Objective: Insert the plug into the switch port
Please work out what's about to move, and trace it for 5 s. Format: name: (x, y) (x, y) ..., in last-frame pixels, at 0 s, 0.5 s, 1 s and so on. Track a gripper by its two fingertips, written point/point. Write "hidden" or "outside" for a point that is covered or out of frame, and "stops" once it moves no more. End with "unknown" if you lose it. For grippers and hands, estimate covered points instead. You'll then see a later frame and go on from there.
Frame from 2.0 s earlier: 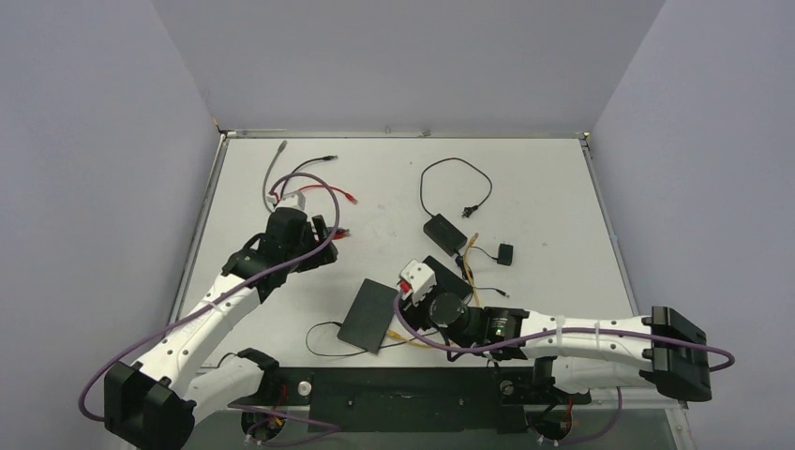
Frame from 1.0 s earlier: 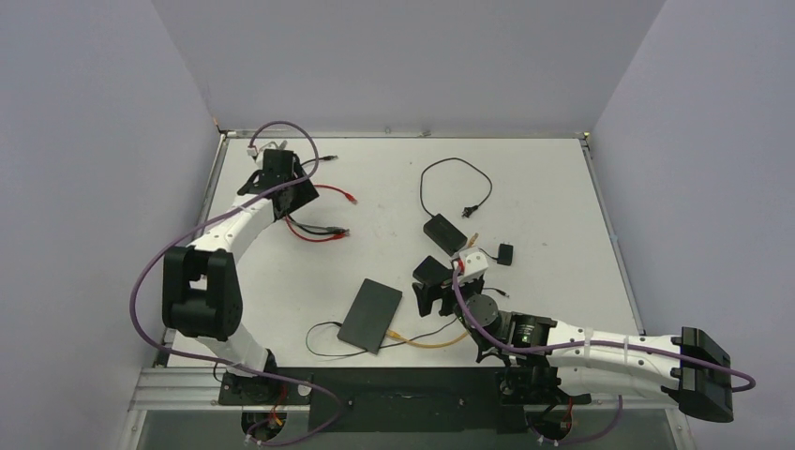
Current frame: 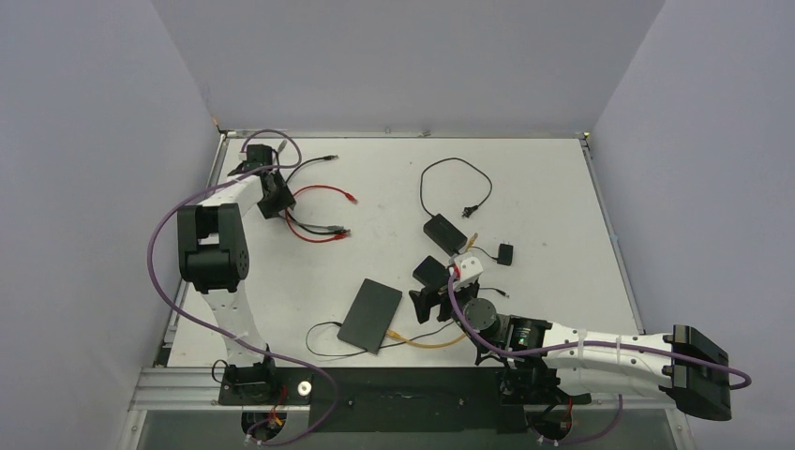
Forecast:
red ethernet cable: (317, 213) (318, 212) (324, 207) (336, 206) (350, 213) (358, 230) (363, 253) (369, 276) (374, 301) (383, 323) (392, 342)
robot's left gripper: (282, 213)/(292, 208) (290, 215)/(295, 212) (295, 214)/(295, 214) (309, 200)/(309, 200) (318, 209)/(318, 209) (330, 219)/(330, 219) (335, 242)/(335, 242) (336, 260)/(336, 260) (349, 276)/(349, 276) (368, 299)/(368, 299) (375, 311)/(375, 311)
robot's right gripper: (412, 291)/(441, 278) (412, 291)/(441, 278) (412, 291)/(441, 278) (414, 293)/(443, 280) (422, 285)/(453, 274) (426, 275)/(460, 261) (419, 281)/(448, 259) (417, 280)/(444, 256) (403, 302)/(420, 272) (408, 371)/(402, 328) (396, 381)/(378, 345)

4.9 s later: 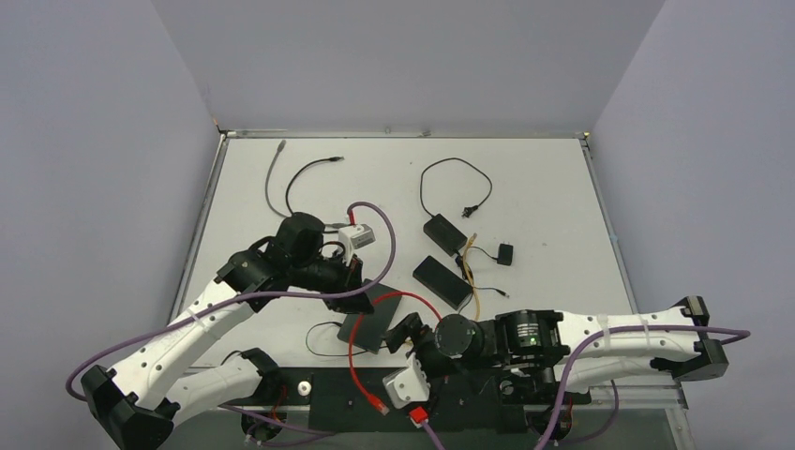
red ethernet cable: (391, 342) (394, 345) (396, 348) (397, 350) (405, 356) (429, 361) (445, 354) (443, 352) (433, 350) (427, 349) (426, 350)
robot's left gripper: (374, 311)/(374, 311) (377, 315)/(377, 315) (380, 318)/(380, 318) (382, 319)/(382, 319) (386, 316)/(388, 318) (378, 280)/(389, 287) (355, 260)/(370, 266) (360, 285)/(372, 292) (366, 296)/(375, 304) (370, 295)/(379, 303) (373, 296)/(378, 300)
robot's right gripper: (399, 379)/(382, 342) (374, 390)/(352, 357) (358, 398)/(339, 374) (348, 391)/(345, 388) (339, 387)/(339, 387) (366, 361)/(366, 361) (396, 313)/(396, 313) (398, 301)/(398, 301) (391, 295)/(391, 295) (381, 302)/(381, 302) (380, 302)/(380, 302)

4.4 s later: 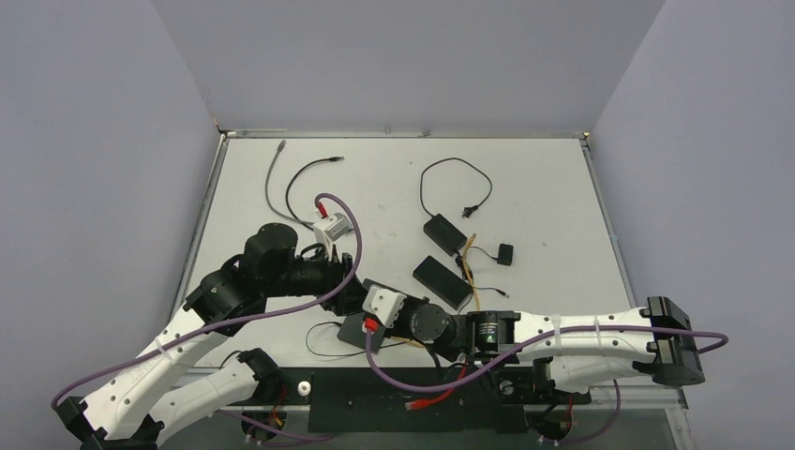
red ethernet cable: (427, 349) (427, 350) (427, 351) (428, 355) (430, 366) (428, 373) (423, 378) (420, 378) (416, 380) (415, 382) (412, 386)
robot's left gripper: (369, 296)/(378, 303) (372, 296)/(378, 301) (372, 292)/(372, 293) (372, 294)/(373, 295) (374, 300)/(374, 300) (374, 305)/(374, 306) (373, 313)/(373, 313) (367, 316)/(367, 317) (366, 319)/(366, 320) stops
robot's right gripper: (382, 301)/(382, 301) (380, 302)/(380, 302) (383, 304)/(383, 304) (386, 305)/(389, 301) (397, 316)/(407, 294) (389, 337)/(396, 307) (385, 340)/(390, 309) (379, 339)/(382, 314) (374, 329)/(376, 314) (372, 329)/(372, 321) (371, 331)/(371, 329)

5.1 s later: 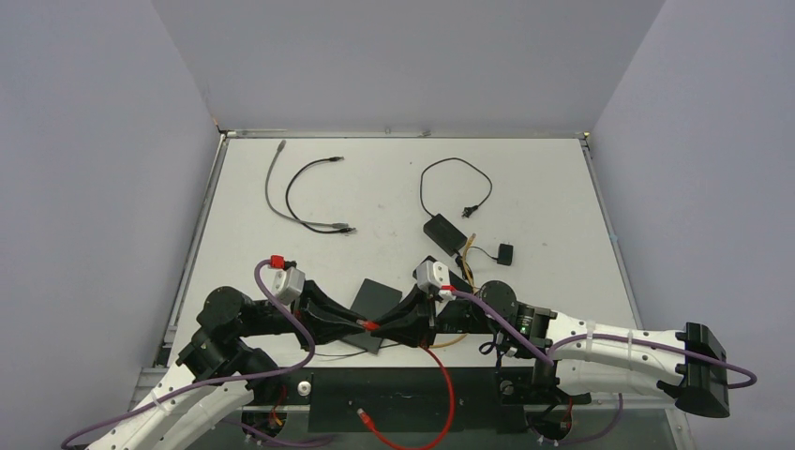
red ethernet cable: (411, 388) (415, 387) (417, 382) (414, 383) (410, 380) (403, 379) (399, 378) stops
robot's left gripper: (365, 324)/(365, 325) (362, 299)/(364, 313) (347, 270)/(359, 276) (339, 277)/(354, 279) (342, 283)/(357, 284) (347, 284)/(362, 285) (352, 287)/(366, 288) (354, 292)/(368, 293) stops
robot's right gripper: (371, 331)/(371, 329) (380, 325)/(381, 323) (400, 324)/(401, 323) (413, 322)/(414, 321) (415, 323)/(416, 322) (410, 323)/(412, 322) (407, 324)/(408, 323) stops

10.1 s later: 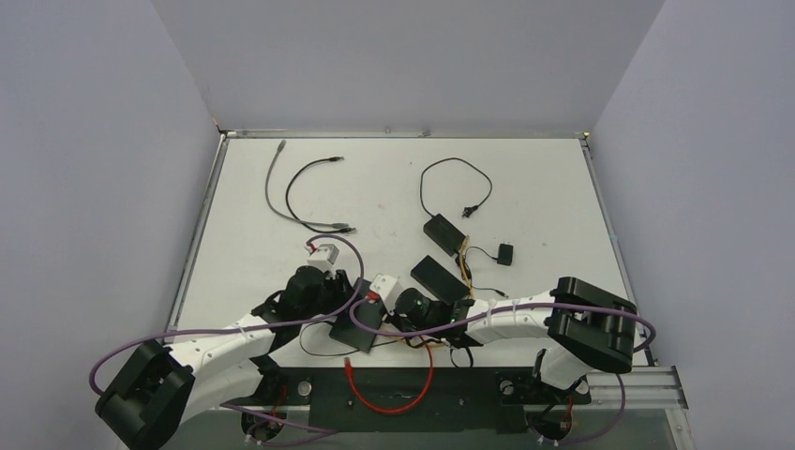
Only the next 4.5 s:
red ethernet cable: (391, 372) (399, 364) (407, 356) (416, 354) (439, 337) (445, 302) (451, 266) (444, 239) (438, 227) (434, 225)
dark grey network switch: (359, 316) (372, 310) (385, 305) (401, 301) (427, 283) (445, 249) (463, 215) (457, 200) (449, 191) (446, 187)
yellow ethernet cable: (447, 307) (450, 303) (452, 298) (457, 298) (464, 294) (476, 283) (488, 271) (489, 237) (486, 225) (487, 225)
robot's left gripper: (353, 297)/(362, 297) (356, 290)/(372, 291) (348, 274)/(365, 275) (349, 277)/(366, 277) stops
robot's right gripper: (392, 319)/(393, 317) (401, 314)/(402, 313) (414, 309)/(416, 308) (427, 310)/(428, 309) (445, 288)/(447, 287) (466, 257)/(468, 256) (480, 221)/(481, 220) (472, 195)/(473, 194) (462, 194)/(464, 194) (461, 193)/(471, 193)

